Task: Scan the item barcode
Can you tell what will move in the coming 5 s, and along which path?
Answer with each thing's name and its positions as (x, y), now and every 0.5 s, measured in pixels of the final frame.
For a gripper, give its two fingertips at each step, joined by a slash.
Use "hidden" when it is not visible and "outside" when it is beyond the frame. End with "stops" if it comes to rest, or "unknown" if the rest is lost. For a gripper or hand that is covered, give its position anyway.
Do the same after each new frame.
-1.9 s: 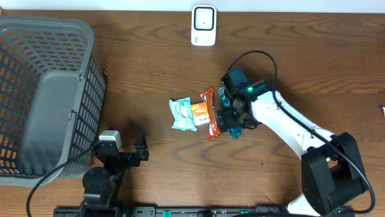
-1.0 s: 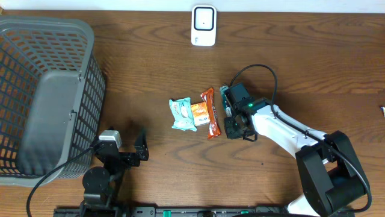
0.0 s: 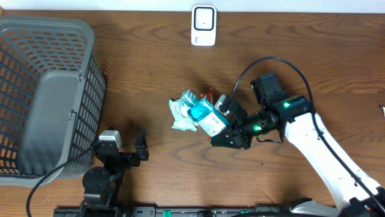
blue mouthwash bottle: (206, 115) (209, 115) (205, 60) (208, 30) (203, 14) (202, 9) (256, 9) (312, 30) (347, 61) hidden hidden
robot's right gripper: (213, 142)/(216, 136) (216, 137)/(219, 129) (214, 77)/(220, 70) (223, 43)/(229, 37) (219, 13)/(223, 7) (221, 12)/(224, 7) (251, 17)/(254, 10) (337, 52)/(345, 48) (370, 89)/(383, 88) (358, 79)/outside (277, 25)/(305, 26)

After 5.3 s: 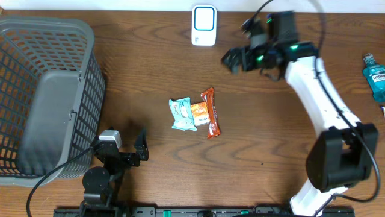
long red snack packet: (211, 113) (211, 113) (211, 113) (216, 115) (226, 116) (223, 119) (215, 123) (209, 127) stops
robot's right gripper: (223, 61)/(246, 55) (205, 95)/(219, 88) (204, 98)/(211, 94) (209, 100)/(209, 100) (221, 99)/(221, 99) (213, 106)/(213, 106) (201, 110)/(201, 110) (191, 113)/(196, 106) (209, 104)/(221, 94) (220, 130)/(227, 120) (217, 128)/(219, 122)

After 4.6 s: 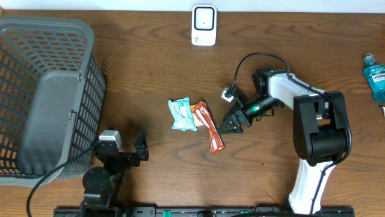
long red snack packet: (209, 127) (209, 127) (210, 128) (209, 129) (208, 131) (208, 133) (206, 134) (205, 121) (225, 89) (235, 76) (227, 65)
robot's right gripper: (219, 132)/(224, 122) (215, 129)/(217, 123) (212, 129)/(212, 129) (211, 123)/(211, 123) (210, 125)/(212, 120) (204, 135)/(205, 132) (202, 134)/(202, 134) (201, 121)/(201, 121) (222, 88)/(222, 88) (231, 73)/(231, 73) (226, 66)/(226, 66)

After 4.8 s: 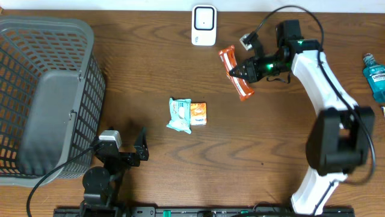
long red snack packet: (236, 73) (212, 54) (193, 38) hidden hidden hidden hidden (348, 77) (350, 77) hidden (350, 77)
robot's right gripper: (231, 73)/(231, 73) (209, 63)/(209, 63) (196, 31)/(196, 31) outside outside (208, 7)/(208, 7) (296, 12)/(296, 12) (350, 69)/(350, 69) (367, 79)/(382, 78) (274, 36)/(299, 39) (210, 76)/(235, 88)

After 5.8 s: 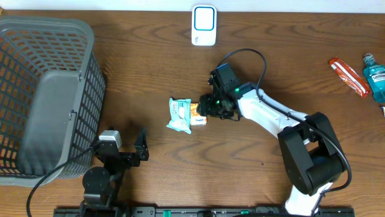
small orange tissue pack: (198, 114) (195, 117) (195, 116) (196, 109) (198, 103) (200, 66) (203, 16) hidden hidden (263, 35) (330, 90)
robot's right gripper: (198, 109)/(212, 111) (200, 115)/(200, 115) (203, 111)/(203, 111) (202, 112)/(202, 112) (201, 103)/(201, 103) (207, 65)/(207, 65) (212, 19)/(212, 19) (215, 7)/(215, 7) (215, 20)/(215, 20) (289, 30)/(289, 30) (368, 96)/(369, 96)

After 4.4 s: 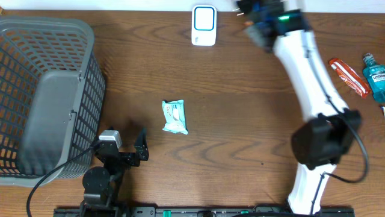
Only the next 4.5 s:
small orange tissue pack: (250, 24) (317, 79) (371, 123) stops
light teal wipes packet: (174, 117) (174, 117) (174, 117) (174, 117) (174, 117) (174, 117) (174, 117) (177, 115) (189, 106) (194, 97)
robot's right gripper: (267, 25)/(267, 25) (358, 83)/(358, 83) (356, 85)/(377, 97) (272, 62)/(298, 74) (191, 84)/(216, 81) (166, 107)/(185, 98) (160, 119)/(174, 110) (180, 118)/(180, 117) (187, 105)/(187, 105) (187, 92)/(187, 92)

